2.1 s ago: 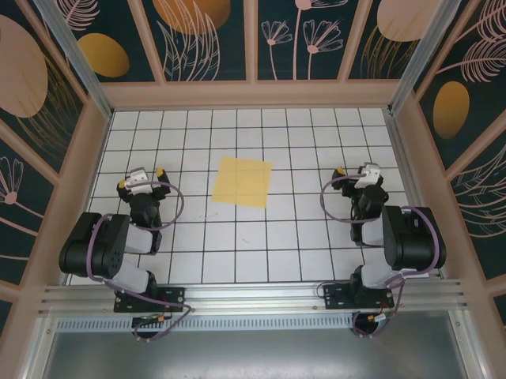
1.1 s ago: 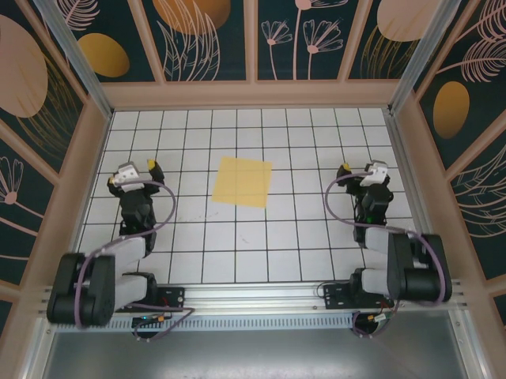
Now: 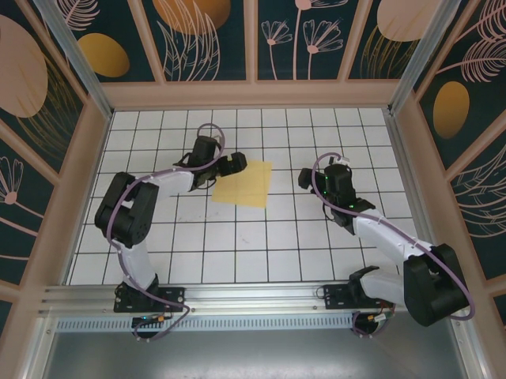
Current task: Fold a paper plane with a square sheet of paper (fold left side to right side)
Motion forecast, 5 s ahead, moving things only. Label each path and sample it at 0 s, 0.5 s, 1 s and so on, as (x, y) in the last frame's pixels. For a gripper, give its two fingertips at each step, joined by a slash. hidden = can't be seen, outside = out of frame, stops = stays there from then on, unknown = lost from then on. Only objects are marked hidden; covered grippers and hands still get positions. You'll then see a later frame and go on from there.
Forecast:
yellow square sheet of paper: (242, 182) (244, 184) (260, 201) (260, 201) (260, 201) (258, 201) (267, 195) (273, 181) (271, 164) (270, 156) (268, 160)
robot's left gripper: (221, 168)/(243, 162) (231, 181)/(253, 176) (246, 197)/(268, 193) (235, 206)/(258, 202) (235, 206)/(258, 202) (235, 206)/(258, 202) (224, 196)/(247, 191) (219, 168)/(239, 169) (236, 146)/(246, 161) stops
robot's right gripper: (306, 173)/(331, 181) (307, 173)/(332, 181) (312, 176)/(337, 185) (286, 172)/(310, 178) (273, 181)/(294, 184) (266, 189)/(280, 190) (278, 185)/(282, 187) (291, 162)/(293, 163) (286, 148)/(287, 145) (278, 151)/(279, 148) (283, 157)/(283, 153)

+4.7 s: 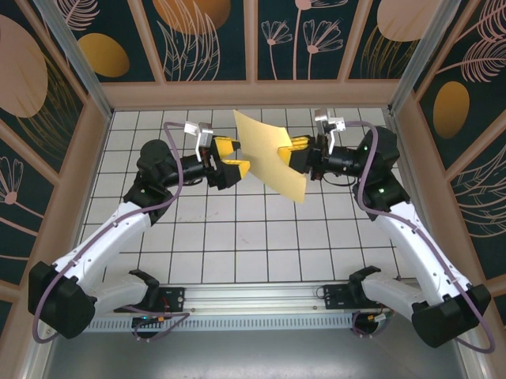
yellow square sheet of paper: (270, 156) (267, 163) (271, 159) (267, 180) (262, 193) (264, 199) (267, 201) stops
robot's left gripper: (239, 145)/(248, 164) (239, 146)/(247, 166) (243, 161)/(243, 161) (243, 179)/(243, 179) (240, 201)/(240, 201) (242, 195)/(248, 194) (248, 194)/(254, 192) (256, 194)/(257, 193) (257, 193)/(257, 193) (257, 193)/(257, 193) (249, 188)/(257, 186)
robot's right gripper: (279, 152)/(280, 148) (283, 158)/(284, 154) (290, 146)/(292, 142) (298, 146)/(309, 145) (282, 182)/(289, 183) (275, 200)/(280, 202) (274, 198)/(279, 200) (272, 183)/(278, 187) (259, 181)/(264, 185) (254, 183)/(256, 184) (270, 179)/(270, 179)

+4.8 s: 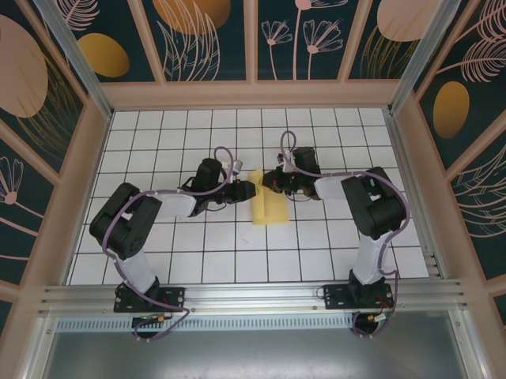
robot's right gripper: (260, 183)/(260, 183) (275, 179)/(276, 180) (279, 189)/(279, 189) (282, 186)/(283, 187) (292, 179)/(299, 183) (296, 182)/(303, 185) (296, 184)/(303, 187) (296, 187)/(303, 190) (296, 187)/(302, 191) (288, 191)/(294, 194) (280, 197)/(282, 198)

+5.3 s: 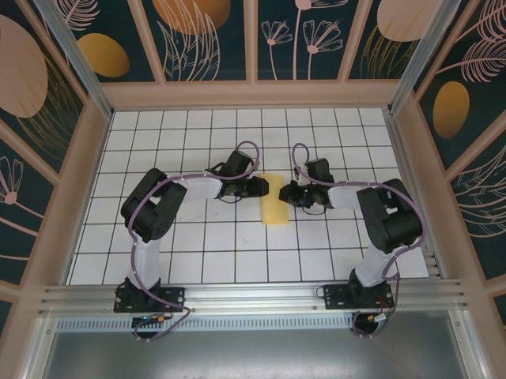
robot's left gripper: (258, 192)/(266, 191) (258, 192)/(266, 191) (250, 191)/(263, 190) (265, 190)/(272, 189) (263, 199)/(270, 198) (261, 199)/(268, 198) (254, 193)/(262, 192) (263, 192)/(269, 191) (259, 188)/(267, 187) (257, 178)/(266, 176) (254, 173)/(263, 172)

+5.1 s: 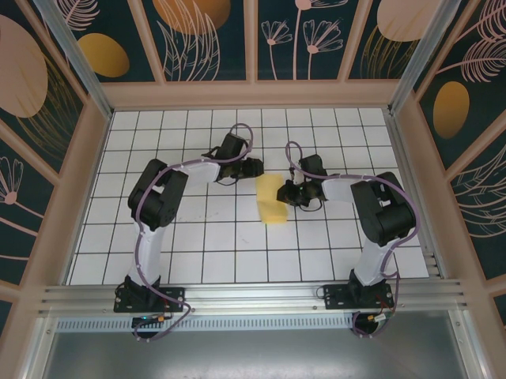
robot's left gripper: (252, 172)/(261, 170) (257, 178)/(265, 176) (263, 193)/(270, 191) (262, 193)/(269, 191) (262, 193)/(270, 191) (262, 192)/(270, 190) (264, 192)/(272, 191) (265, 199)/(273, 198) (263, 205)/(271, 205) (264, 210)/(273, 211) (265, 217)/(274, 219)
robot's right gripper: (278, 200)/(280, 200) (278, 200)/(280, 200) (277, 199)/(280, 200) (291, 182)/(293, 183) (274, 173)/(276, 174) (272, 177)/(274, 178) stops

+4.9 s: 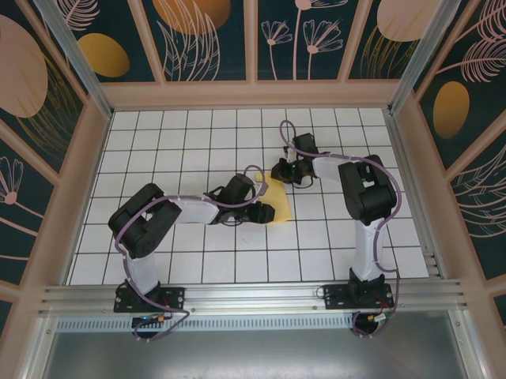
robot's left gripper: (265, 216)/(274, 217) (266, 224)/(274, 225) (264, 216)/(273, 218) (257, 192)/(268, 192) (260, 198)/(269, 197) (257, 202)/(266, 201) (257, 203)/(265, 202) (250, 195)/(262, 197) (267, 203)/(280, 210) (274, 204)/(288, 214) (275, 206)/(283, 211)
robot's right gripper: (272, 178)/(274, 178) (272, 178)/(274, 178) (271, 176)/(274, 177) (287, 184)/(294, 187) (285, 196)/(292, 199) (283, 198)/(290, 202) (280, 201)/(286, 204) (277, 195)/(281, 198) (275, 190)/(279, 193) stops

